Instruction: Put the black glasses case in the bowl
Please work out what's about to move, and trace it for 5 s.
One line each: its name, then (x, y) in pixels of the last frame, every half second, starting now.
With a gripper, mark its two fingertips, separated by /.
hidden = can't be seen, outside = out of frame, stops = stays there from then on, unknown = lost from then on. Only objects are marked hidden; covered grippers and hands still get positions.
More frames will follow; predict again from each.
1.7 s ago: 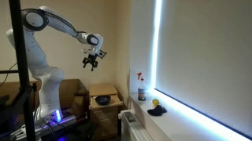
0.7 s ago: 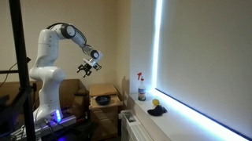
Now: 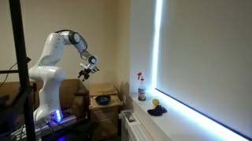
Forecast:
gripper: (83, 81)/(79, 78) (80, 82)/(77, 79) (81, 84)/(80, 82) (80, 85)/(80, 83) (80, 85)/(80, 84) (80, 86)/(81, 85) (81, 87)/(82, 85) (81, 89)/(82, 87) (81, 90)/(82, 88) (81, 94)/(82, 92) (81, 95)/(82, 93)

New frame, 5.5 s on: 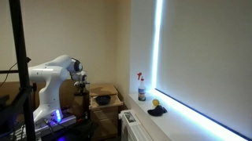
black glasses case: (81, 94) (82, 93) (81, 88) (80, 86) (81, 88) (87, 89) (87, 90) (90, 92) (96, 94) (100, 96) (100, 97)
gripper: (82, 96)/(82, 94) (82, 94)/(83, 93) (82, 88)/(82, 87) (79, 88)/(81, 88) (79, 89)/(81, 88) (86, 90)/(89, 90) (86, 92)/(90, 92) (86, 93)/(91, 93) (97, 96)/(101, 96) (98, 96)/(102, 97) (98, 98)/(102, 98)

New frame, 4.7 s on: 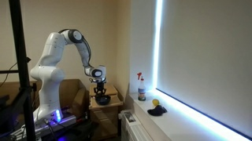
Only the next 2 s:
black glasses case: (100, 96) (101, 97) (103, 98) stops

